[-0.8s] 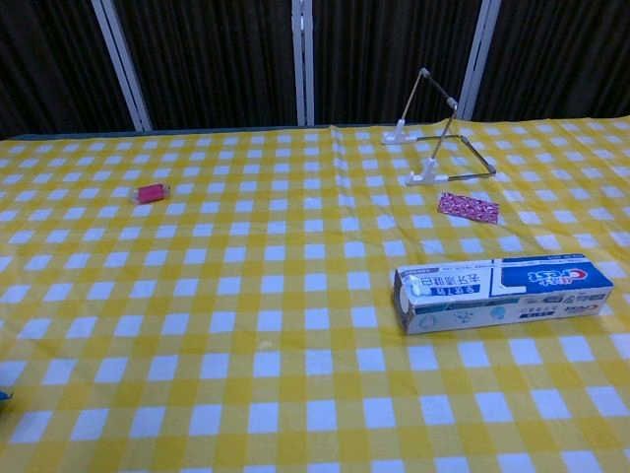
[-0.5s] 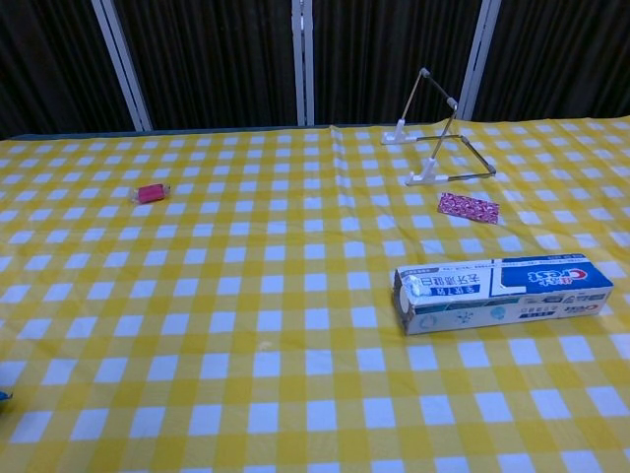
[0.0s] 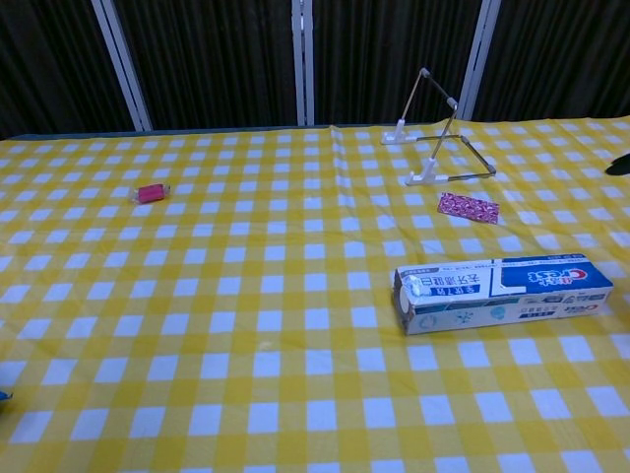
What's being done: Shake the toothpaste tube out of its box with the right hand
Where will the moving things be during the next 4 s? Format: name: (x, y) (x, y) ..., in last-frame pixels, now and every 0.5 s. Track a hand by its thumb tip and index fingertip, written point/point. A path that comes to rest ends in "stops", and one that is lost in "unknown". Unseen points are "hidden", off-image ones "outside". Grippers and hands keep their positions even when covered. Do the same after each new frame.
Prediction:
blue and white toothpaste box: (502, 293) (498, 290) (492, 276) (507, 183) (523, 80) (540, 28) (549, 25) (511, 155) (479, 255)
toothpaste tube with white cap: hidden hidden hidden hidden (454, 141) (437, 163) (430, 194) (435, 203) (435, 203)
right five-fingered robot hand: (628, 281)/(605, 171) (574, 287)/(541, 218) (530, 280)/(491, 241) (551, 182)/(499, 144) (583, 57)/(513, 32) outside outside (548, 190)/(506, 144) (583, 205)/(519, 113)

